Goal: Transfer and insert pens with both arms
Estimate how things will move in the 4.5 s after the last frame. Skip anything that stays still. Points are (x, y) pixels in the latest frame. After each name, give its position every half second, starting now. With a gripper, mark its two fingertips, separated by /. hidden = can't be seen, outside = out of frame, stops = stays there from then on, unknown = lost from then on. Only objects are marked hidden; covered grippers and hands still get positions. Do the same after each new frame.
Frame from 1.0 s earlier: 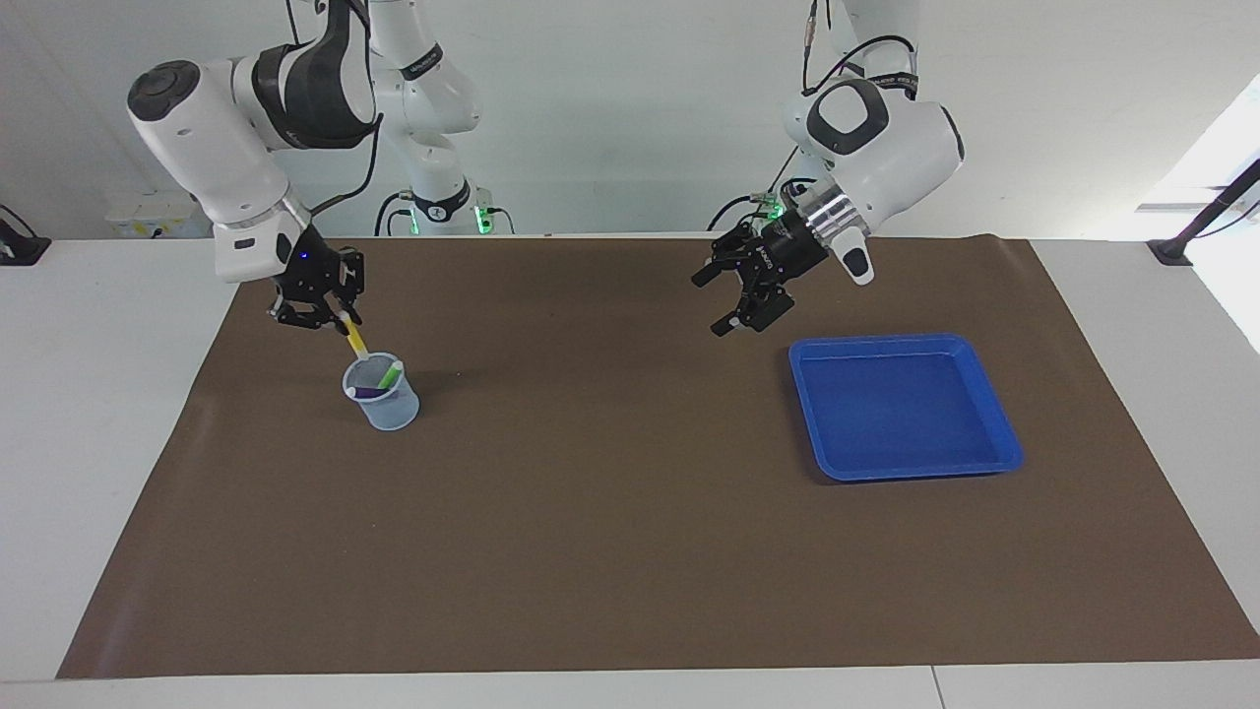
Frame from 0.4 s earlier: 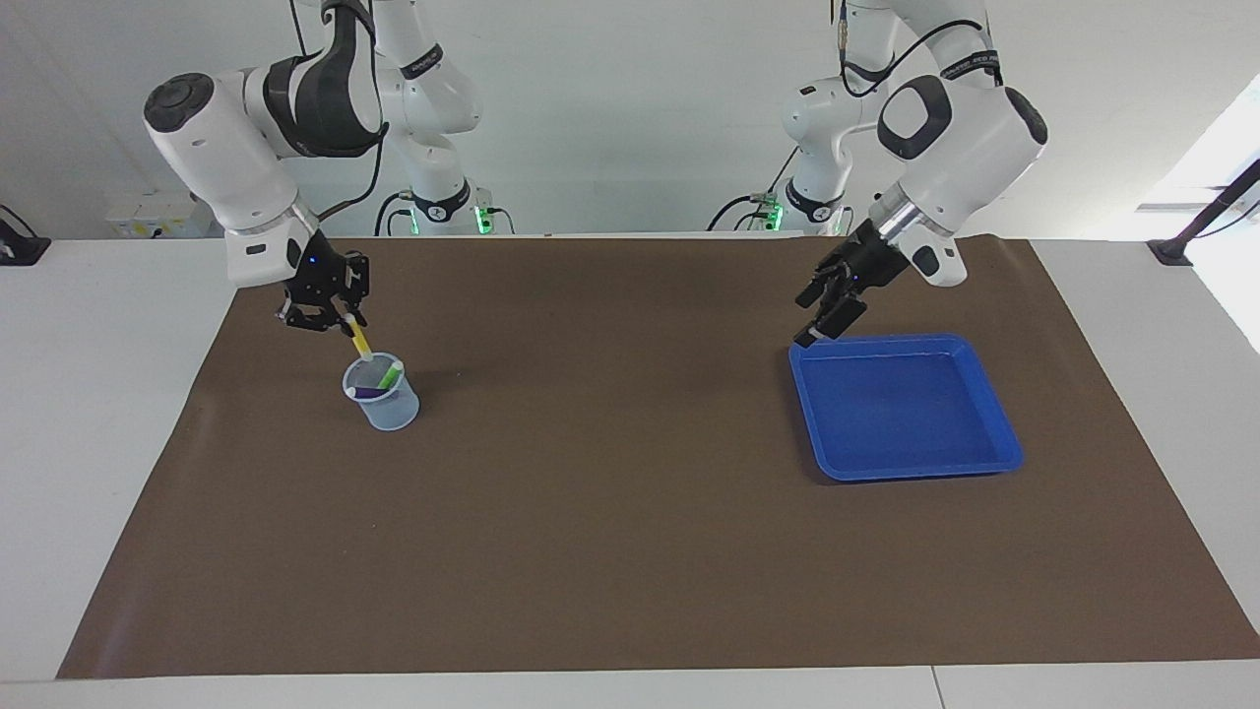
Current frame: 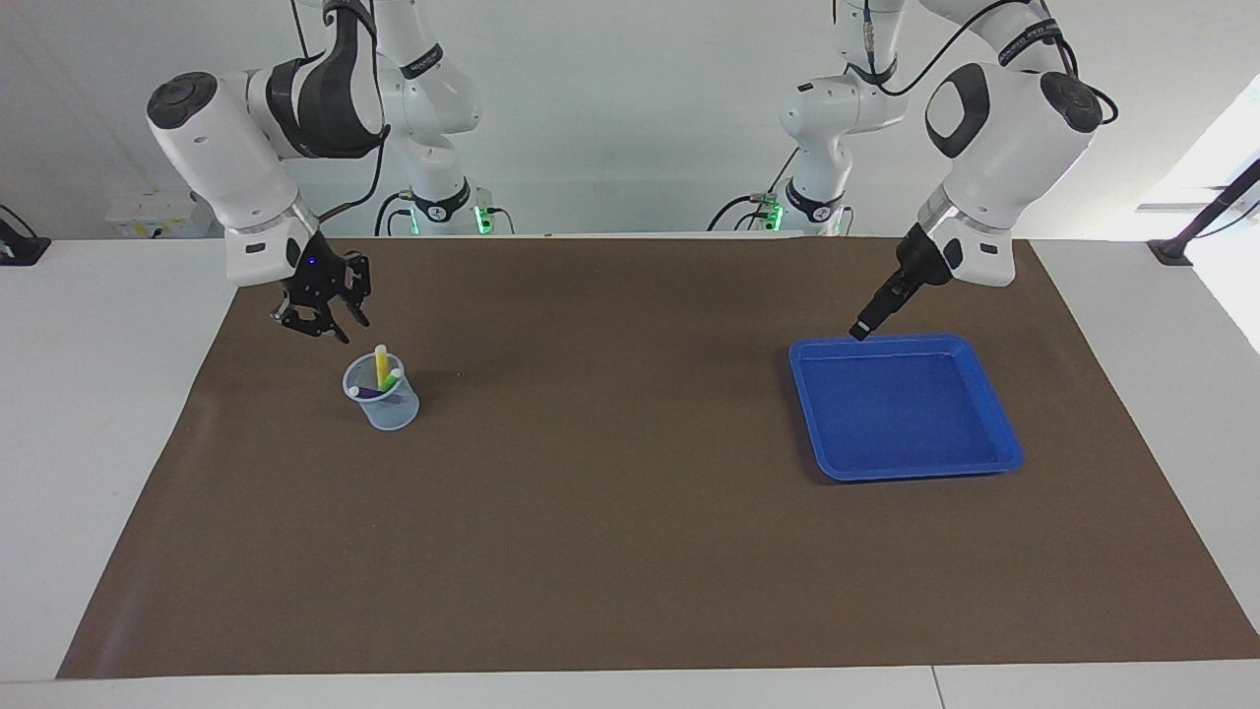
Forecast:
robot's left gripper: (859, 335)/(886, 307) (901, 290)/(956, 275) (912, 245)/(975, 245) (904, 267)/(967, 265) (918, 273)/(984, 272) (919, 275)/(984, 274) (924, 276)/(989, 274) stops
robot's right gripper: (346, 340)/(362, 326) (319, 338)/(370, 298) (304, 300)/(367, 271) (281, 272)/(349, 260) (280, 274)/(348, 270) (257, 294)/(327, 292) (243, 286)/(314, 285) stops

